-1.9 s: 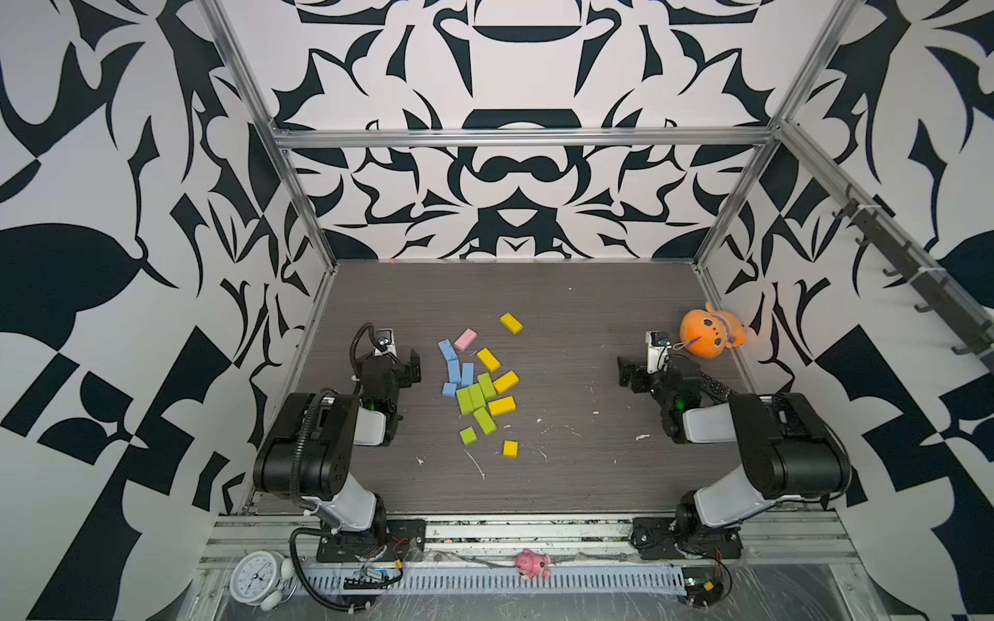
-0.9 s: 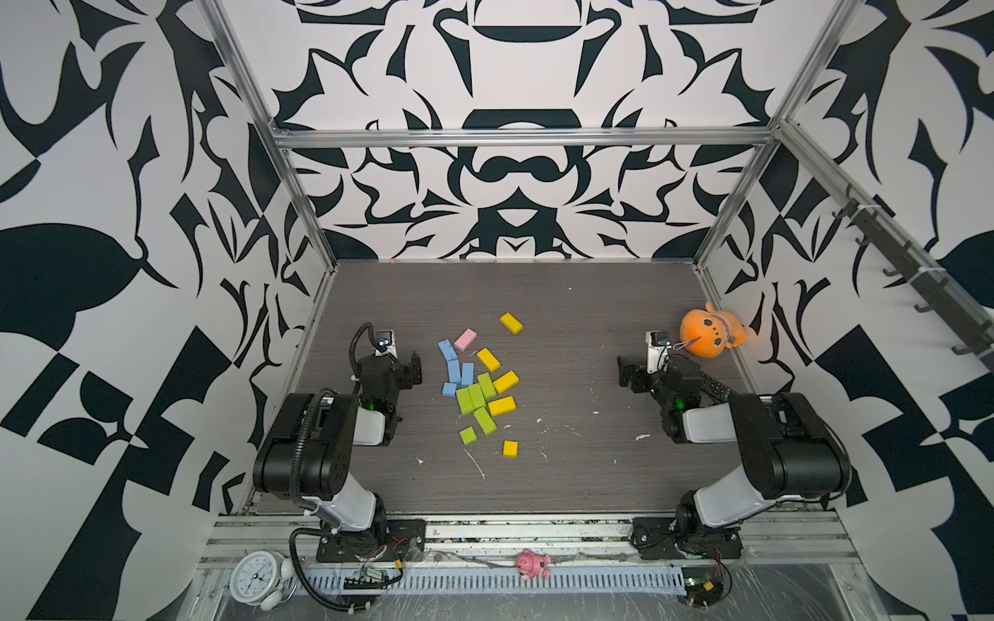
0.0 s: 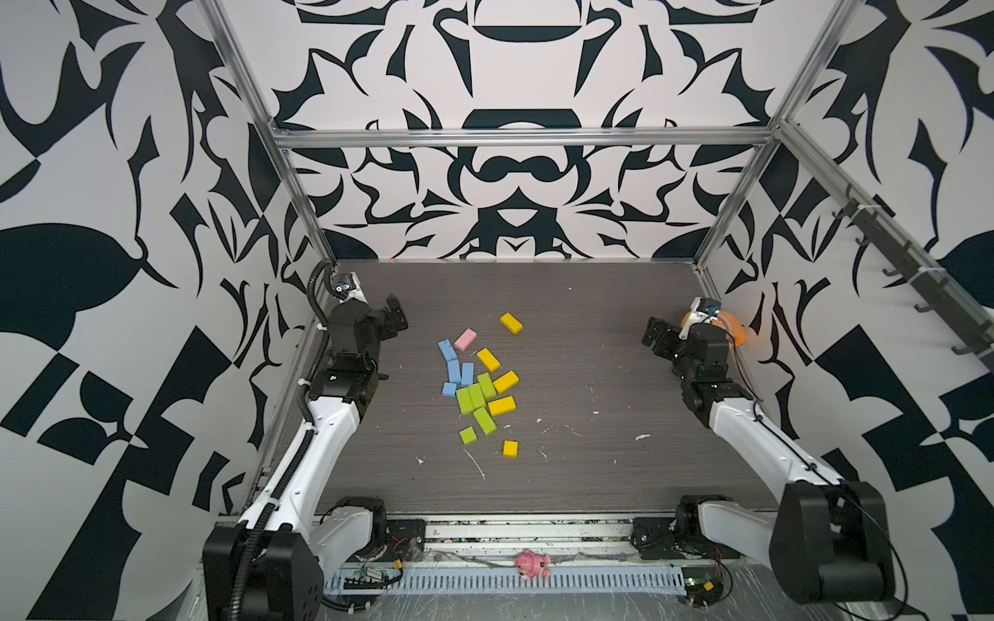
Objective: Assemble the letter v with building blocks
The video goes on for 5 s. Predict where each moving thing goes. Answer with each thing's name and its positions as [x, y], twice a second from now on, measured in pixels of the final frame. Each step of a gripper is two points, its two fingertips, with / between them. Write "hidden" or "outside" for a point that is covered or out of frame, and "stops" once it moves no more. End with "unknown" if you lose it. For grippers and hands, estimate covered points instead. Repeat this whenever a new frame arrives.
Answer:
yellow rectangular block: [511, 323] [511, 323] hidden hidden hidden hidden hidden [554, 324] hidden hidden [556, 324]
left gripper: [390, 297]/[398, 301] [430, 328]/[447, 345] [438, 335]/[456, 353] [444, 340]/[462, 360] [464, 344]/[481, 362] [479, 346]/[495, 363] [481, 345]/[496, 363] [482, 344]/[498, 363] [480, 337]/[497, 356] [467, 333]/[484, 351] [449, 347]/[468, 365]
right gripper: [652, 318]/[645, 335] [568, 318]/[568, 343] [524, 317]/[529, 339] [500, 319]/[509, 339] [539, 317]/[550, 336] [564, 316]/[577, 333] [558, 318]/[572, 335] [552, 320]/[566, 336] [541, 320]/[553, 339] [504, 335]/[512, 358] [489, 355]/[501, 376]

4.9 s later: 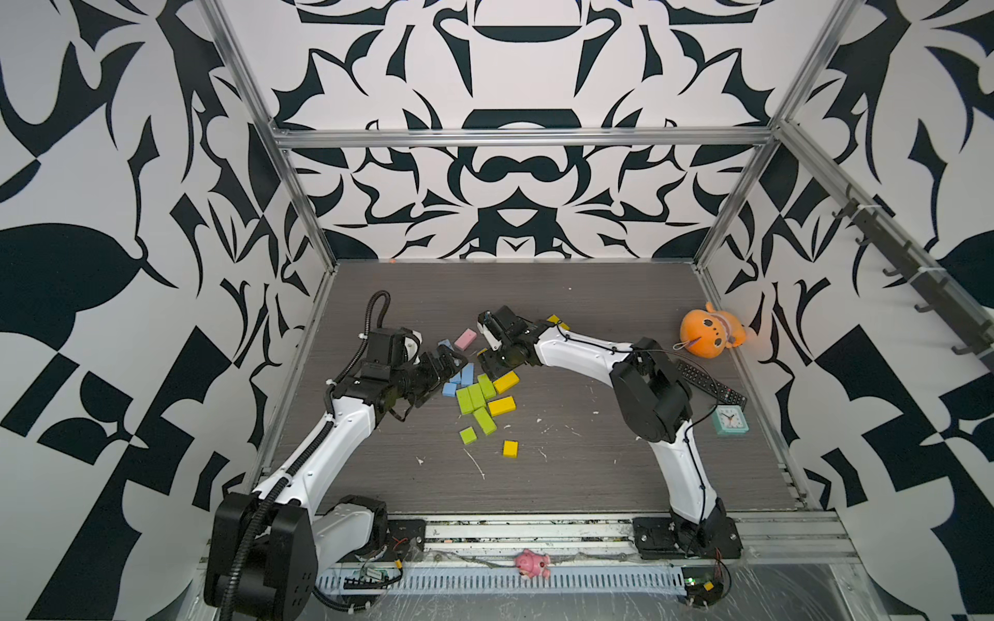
left gripper: [446, 346]/[464, 365] [464, 349]/[484, 366] [481, 350]/[502, 366] [491, 348]/[514, 365] [500, 346]/[523, 365] stops
right gripper: [480, 357]/[492, 379] [525, 346]/[537, 366] [561, 338]/[574, 356] stops

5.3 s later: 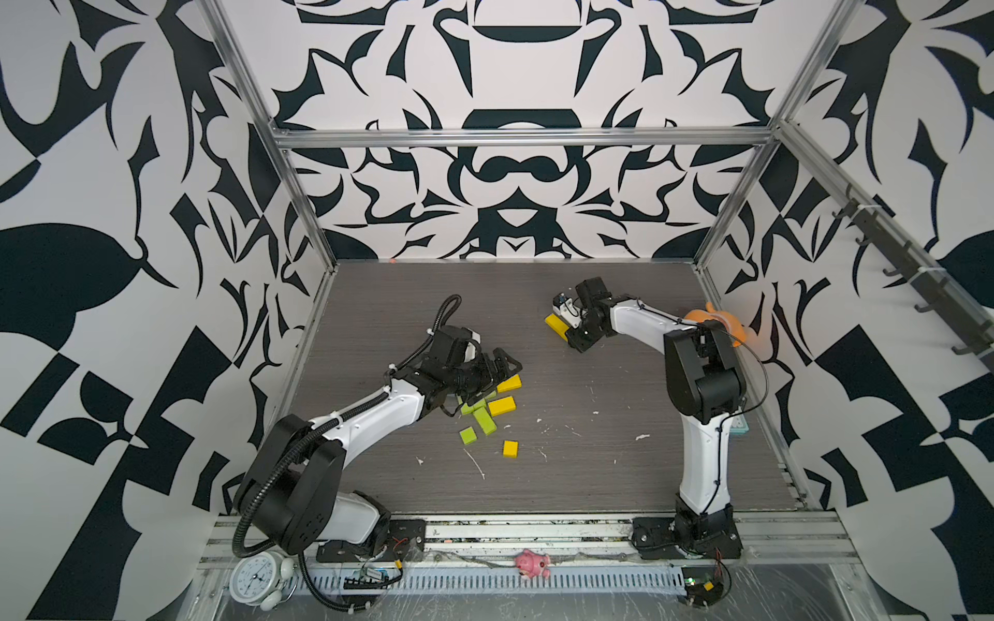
left gripper: [500, 348]/[522, 366] [500, 348]/[522, 366] [500, 349]/[522, 367] [500, 349]/[522, 368] [487, 349]/[509, 366] [455, 362]/[478, 379] [427, 376]/[451, 393] [448, 373]/[472, 391] [473, 369]/[497, 387] [489, 359]/[512, 378] [498, 351]/[520, 371]
right gripper: [565, 337]/[579, 352] [565, 337]/[579, 352] [562, 337]/[576, 353] [559, 337]/[573, 354] [552, 326]/[562, 351] [519, 383]/[525, 407] [488, 444]/[490, 464] [521, 407]/[526, 429] [562, 362]/[570, 385] [576, 351]/[589, 370] [578, 350]/[591, 366]

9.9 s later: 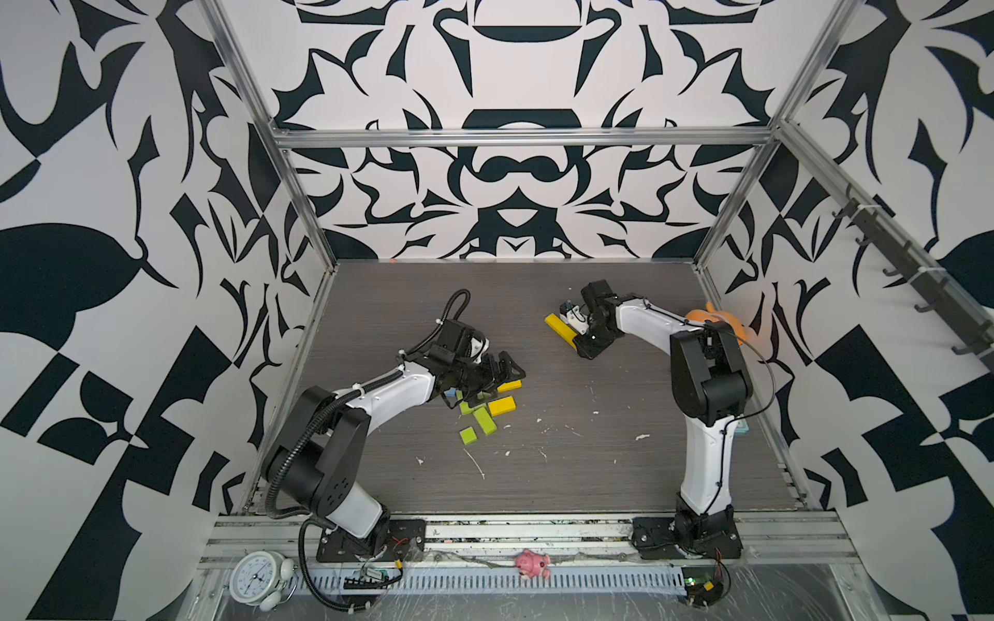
left gripper: [503, 352]/[525, 374] [503, 352]/[525, 376] [504, 352]/[526, 376] [505, 354]/[527, 377] [505, 355]/[527, 378] [506, 355]/[528, 379] [510, 359]/[527, 383] [534, 377]/[531, 405] [542, 404]/[531, 425] [533, 404]/[522, 425] [531, 392]/[522, 414]
right gripper: [575, 343]/[587, 360] [573, 343]/[586, 360] [572, 343]/[584, 360] [572, 343]/[584, 360] [572, 343]/[584, 360] [572, 343]/[584, 360] [576, 338]/[586, 357] [606, 306]/[606, 332] [613, 338]/[610, 366] [612, 345]/[607, 373] [614, 349]/[609, 377]

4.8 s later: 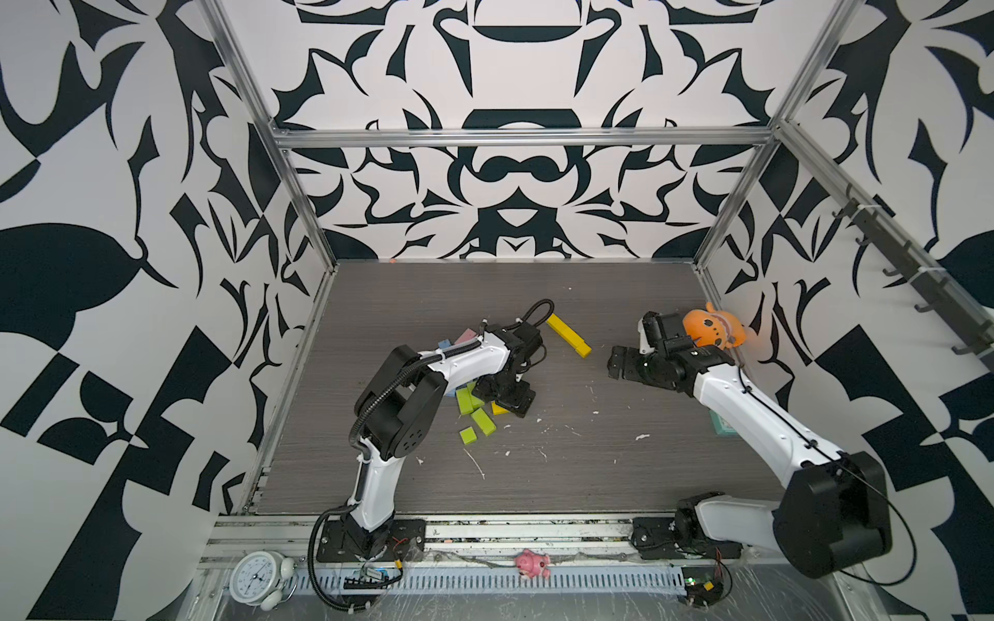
yellow rectangular block: [505, 407] [502, 410] [542, 409] [564, 401] [572, 394] stops
left gripper: [533, 394]/[523, 416] [528, 390]/[519, 411] [564, 390]/[554, 409] [574, 370]/[565, 392] [560, 349]/[560, 374] [544, 343]/[554, 368] stops
right gripper: [613, 348]/[609, 376] [615, 351]/[609, 379] [629, 339]/[622, 367] [635, 331]/[627, 358] [614, 335]/[609, 360] [578, 344]/[579, 370] [571, 340]/[573, 365] stops

